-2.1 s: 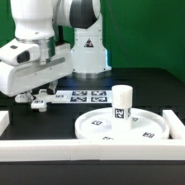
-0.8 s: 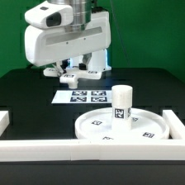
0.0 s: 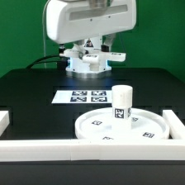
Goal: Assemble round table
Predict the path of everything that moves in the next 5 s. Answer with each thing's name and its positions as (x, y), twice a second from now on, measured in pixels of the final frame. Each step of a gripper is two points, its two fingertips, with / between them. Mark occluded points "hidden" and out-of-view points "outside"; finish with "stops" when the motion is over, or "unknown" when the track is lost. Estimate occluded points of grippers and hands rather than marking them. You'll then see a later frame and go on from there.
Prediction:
white cross-shaped table base: (94, 58) (97, 58) (108, 57) (116, 62) (120, 68) (121, 72) (121, 75) (123, 75) (124, 75) stops
gripper: (83, 59)/(99, 55) (91, 56)/(107, 52) (103, 57)/(119, 52) (110, 64)/(125, 59) (112, 70)/(127, 64) (113, 73)/(127, 67) (113, 76)/(128, 70) (115, 76)/(130, 70) (115, 76)/(130, 71) (116, 76)/(131, 71) (116, 76)/(132, 71)

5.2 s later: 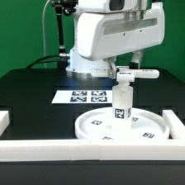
white cross-shaped table base: (125, 75) (126, 72) (124, 76) (123, 83) (123, 85) stops
gripper: (116, 76)/(131, 71) (117, 73)/(132, 68) (115, 77)/(130, 72) (115, 83)/(129, 78) (115, 86)/(130, 80) (115, 86)/(130, 80) (114, 86)/(130, 80) (112, 85)/(133, 82) (114, 82)/(136, 82) (114, 83)/(130, 84) (119, 82)/(127, 85)

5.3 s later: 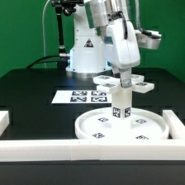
gripper: (120, 82)/(126, 86) (120, 73)/(134, 76) (117, 72)/(142, 72) (117, 73)/(150, 69) (117, 75)/(146, 69) (126, 75)/(143, 68) (130, 76)/(134, 69) (132, 78)/(127, 70) (125, 80)/(121, 72) (124, 87)/(120, 77) (122, 88)/(120, 81)

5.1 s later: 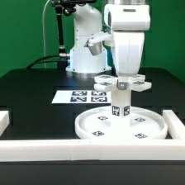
white cross-shaped table base: (122, 84) (117, 83) (117, 84) (116, 84) (118, 84) (120, 83) (121, 83) stops
white cylindrical table leg: (121, 106) (117, 106) (116, 106) (116, 106) (118, 106) (120, 106) (121, 106) stops
white round tabletop: (121, 125) (117, 125) (117, 124) (116, 124) (118, 124) (120, 124) (121, 125) stops
gripper: (122, 88)/(120, 81) (114, 88)/(119, 80) (110, 87)/(123, 81) (105, 86)/(125, 82) (109, 85)/(130, 83) (110, 84)/(130, 84) (116, 83)/(128, 85) (118, 82)/(128, 86) (120, 69)/(135, 72) (116, 71)/(141, 72) (114, 73)/(145, 70)

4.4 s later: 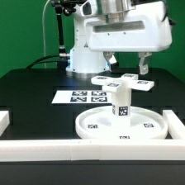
gripper: (117, 71)/(139, 73) (114, 73)/(145, 70) (114, 74)/(145, 70) (117, 75)/(140, 68) (119, 76)/(130, 68) (125, 76)/(123, 68) (126, 78)/(115, 70) (124, 83)/(112, 74) (125, 83)/(114, 75) (127, 82)/(116, 74) (127, 86)/(116, 77)

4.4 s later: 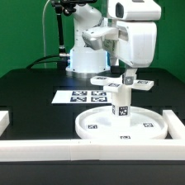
white cross-shaped table base: (122, 83) (122, 83) (121, 83) (120, 83) (117, 83) (114, 83) (114, 83) (115, 83) stops
white cylindrical table leg: (121, 106) (121, 106) (120, 106) (119, 106) (117, 106) (114, 106) (114, 106) (115, 106) stops
white round tabletop: (121, 125) (121, 125) (120, 125) (119, 125) (117, 125) (114, 125) (114, 125) (115, 125) stops
gripper: (127, 82)/(115, 74) (127, 85)/(116, 76) (124, 84)/(117, 78) (119, 84)/(117, 78) (113, 84)/(120, 78) (106, 83)/(120, 78) (103, 82)/(123, 79) (104, 81)/(124, 80) (107, 81)/(125, 81) (104, 69)/(133, 68) (104, 61)/(134, 59)

